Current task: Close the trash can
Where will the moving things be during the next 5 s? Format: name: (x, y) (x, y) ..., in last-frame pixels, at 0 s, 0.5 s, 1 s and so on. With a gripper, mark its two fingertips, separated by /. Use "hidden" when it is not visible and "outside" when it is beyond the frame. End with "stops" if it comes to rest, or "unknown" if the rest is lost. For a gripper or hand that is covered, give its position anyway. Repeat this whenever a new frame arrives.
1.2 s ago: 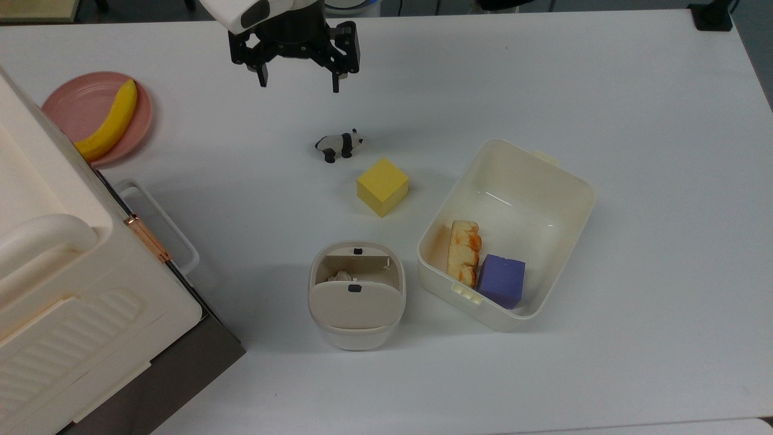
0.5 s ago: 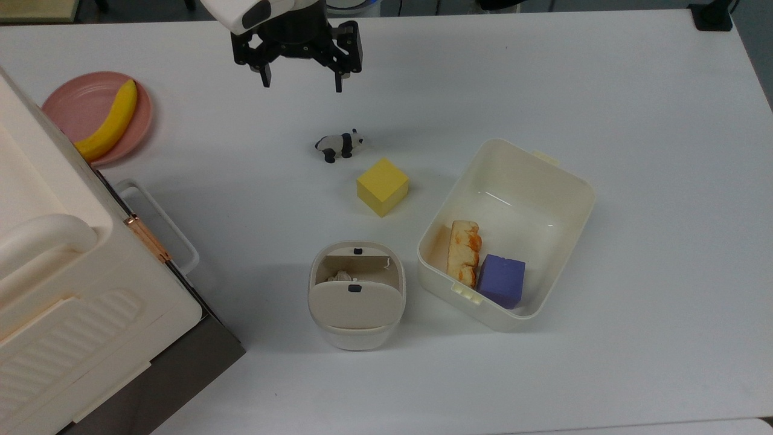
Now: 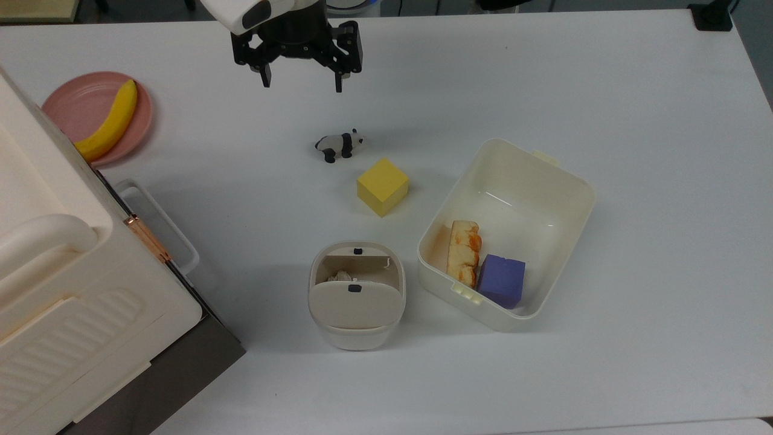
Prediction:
white trash can lid: (356, 304) (356, 304) (356, 304) (356, 304) (356, 304) (356, 304) (356, 297) (356, 287) stops
gripper: (271, 85)/(336, 89) (276, 88)/(333, 91) (315, 108)/(318, 108) (310, 174)/(311, 174) (333, 260)/(334, 260) (338, 280)/(339, 280) (342, 294)/(343, 294) (349, 282)/(349, 282) (361, 281)/(362, 281) (363, 277)/(366, 277) (323, 191)/(369, 192)

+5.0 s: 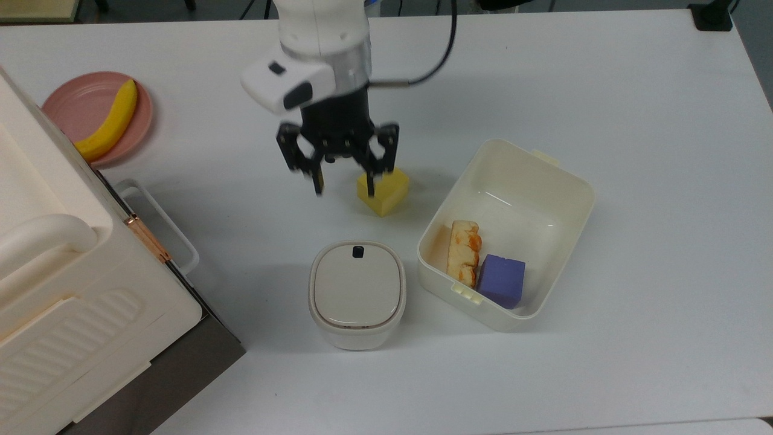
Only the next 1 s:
gripper: (323, 190)/(369, 191) (295, 99)/(360, 102) (290, 78)/(355, 82)

